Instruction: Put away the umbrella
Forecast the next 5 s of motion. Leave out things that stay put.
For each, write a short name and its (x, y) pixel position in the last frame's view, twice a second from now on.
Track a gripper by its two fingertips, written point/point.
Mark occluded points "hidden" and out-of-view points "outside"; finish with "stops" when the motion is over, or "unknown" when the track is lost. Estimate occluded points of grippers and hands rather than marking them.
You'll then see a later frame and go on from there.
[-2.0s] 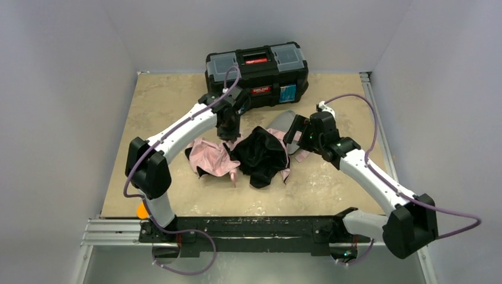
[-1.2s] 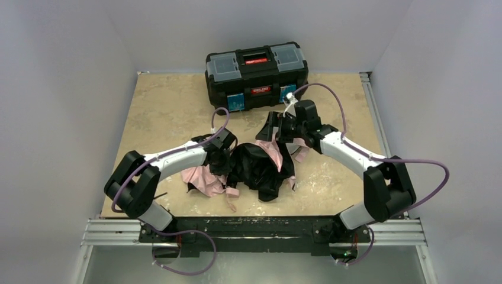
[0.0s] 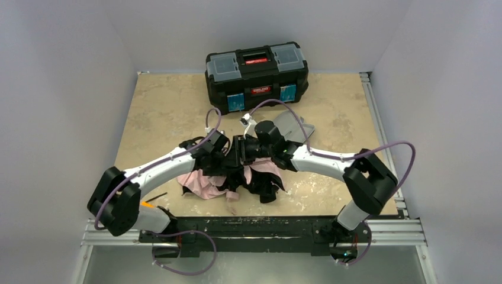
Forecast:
pink and black folding umbrella: (231, 177) (228, 177) (226, 177) (226, 177) (226, 175) (226, 175) (227, 175) (227, 174) (228, 174) (231, 173) (238, 169)
robot's left gripper: (216, 175)/(225, 175) (198, 160)/(212, 159) (189, 161)/(202, 158) (216, 149)/(229, 149) (222, 142)/(233, 144) (225, 144)/(235, 147) (230, 146)/(241, 150) (233, 143)/(236, 145) (229, 151)/(230, 151) (211, 192)/(212, 192) (212, 190)/(213, 190)
robot's right gripper: (223, 163)/(229, 161) (218, 154)/(229, 148) (233, 169)/(249, 162) (240, 170)/(256, 160) (245, 169)/(263, 159) (249, 166)/(267, 157) (260, 153)/(279, 146) (260, 155)/(279, 148) (263, 150)/(283, 147) (260, 146)/(273, 145) (268, 175)/(271, 175)

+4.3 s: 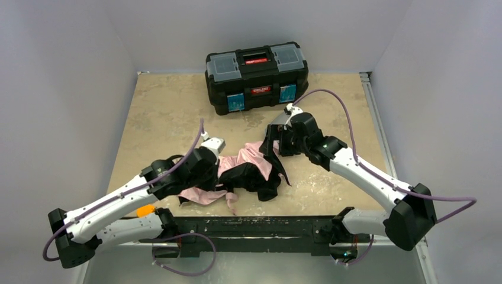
pink and black folding umbrella: (229, 174) (236, 170) (242, 166) (248, 162) (248, 162) (248, 162) (248, 162) (248, 162) (248, 162) (243, 159) (241, 159)
robot's left gripper: (217, 181)/(218, 181) (213, 192)/(214, 192) (219, 178)/(220, 178) (220, 165)/(222, 165) (220, 157)/(233, 164) (264, 158)/(275, 165) (278, 160)/(288, 169) (278, 156)/(284, 162) (281, 165)/(282, 165) (257, 149)/(258, 149) (238, 159)/(239, 158)
robot's right gripper: (260, 149)/(280, 148) (266, 166)/(272, 165) (261, 182)/(263, 182) (240, 169)/(254, 168) (277, 151)/(299, 155) (313, 135)/(335, 147) (321, 123)/(344, 136) (317, 124)/(341, 135) (316, 124)/(340, 135) (305, 123)/(329, 130) (275, 142)/(291, 141)

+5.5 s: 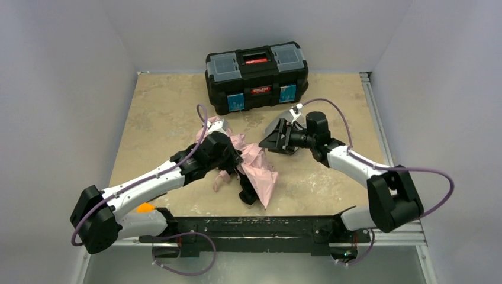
robot's left gripper: (241, 160)/(242, 159) (241, 162)/(242, 162) (242, 161)/(243, 161) (227, 147)/(239, 146) (229, 135)/(237, 130) (240, 130)/(242, 125) (232, 120)/(232, 120) (219, 114)/(220, 113) (223, 113)/(223, 112) (225, 108)/(226, 107) (226, 108)/(226, 108)
robot's right gripper: (259, 144)/(268, 149) (255, 142)/(261, 146) (251, 137)/(252, 138) (246, 133)/(247, 133) (243, 134)/(243, 134) (240, 135)/(240, 135) (239, 138)/(240, 134) (242, 125)/(254, 124) (243, 148)/(255, 145) (232, 125)/(239, 121) (227, 124)/(227, 123)

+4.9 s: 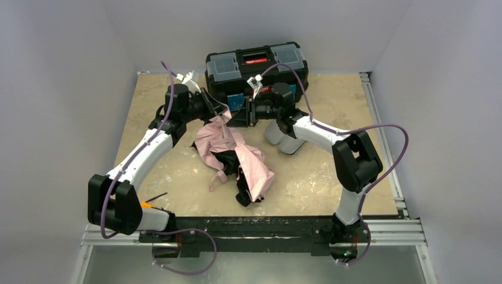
pink and black folding umbrella: (234, 157) (234, 159) (237, 161) (238, 160) (244, 162) (246, 168) (248, 175) (250, 180) (252, 184) (254, 184) (256, 179)
robot's left gripper: (226, 108)/(226, 108) (204, 123)/(223, 119) (208, 154)/(229, 159) (220, 157)/(239, 169) (239, 166)/(253, 179) (247, 179)/(249, 181) (243, 180)/(250, 192) (235, 175)/(250, 197) (227, 170)/(244, 187) (235, 178)/(251, 192) (245, 185)/(248, 187)
robot's right gripper: (227, 124)/(228, 123) (227, 124)/(227, 123) (225, 124)/(225, 123) (232, 124)/(233, 124) (239, 129)/(239, 129) (234, 140)/(235, 140) (238, 161)/(238, 161) stops

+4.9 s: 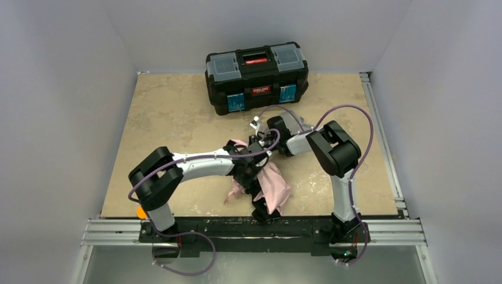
pink and black folding umbrella: (256, 180) (253, 178) (254, 184) (260, 191) (260, 191) (260, 191) (263, 190) (266, 188) (259, 178) (257, 180) (263, 192)
robot's left gripper: (245, 185)/(247, 187) (241, 182)/(244, 185) (243, 184)/(245, 187) (240, 177)/(252, 198) (237, 170)/(250, 192) (238, 169)/(249, 192) (234, 166)/(248, 186) (248, 181)/(249, 182) (239, 173)/(240, 174) (243, 176)/(243, 178) (240, 173)/(248, 192)
robot's right gripper: (241, 162)/(241, 162) (234, 141)/(234, 141) (237, 157)/(237, 157) (240, 161)/(240, 161) (240, 161)/(240, 161) (240, 162)/(240, 162) (240, 162)/(240, 162) (241, 162)/(241, 162) (237, 153)/(237, 153) (234, 142)/(235, 142) (241, 160)/(242, 160)

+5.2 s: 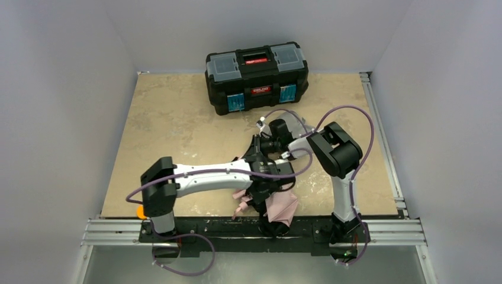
pink and black folding umbrella: (266, 195) (266, 195) (262, 189) (249, 161) (248, 149) (260, 179) (256, 182) (260, 184) (260, 182) (262, 181) (256, 168)
robot's left gripper: (239, 169)/(253, 192) (240, 181)/(255, 201) (250, 190)/(252, 191) (236, 157)/(238, 159) (239, 147)/(240, 149) (241, 175)/(241, 177) (244, 172)/(251, 193) (243, 169)/(255, 190) (239, 176)/(254, 190) (247, 182)/(251, 186) (245, 176)/(248, 179)
robot's right gripper: (242, 160)/(242, 160) (243, 160)/(243, 160) (243, 159)/(244, 159) (227, 119)/(227, 119) (232, 123)/(232, 123) (244, 159)/(244, 159) (245, 160)/(245, 160) (245, 159)/(245, 159) (245, 159)/(245, 159) (245, 159)/(246, 159) (242, 150)/(242, 150)

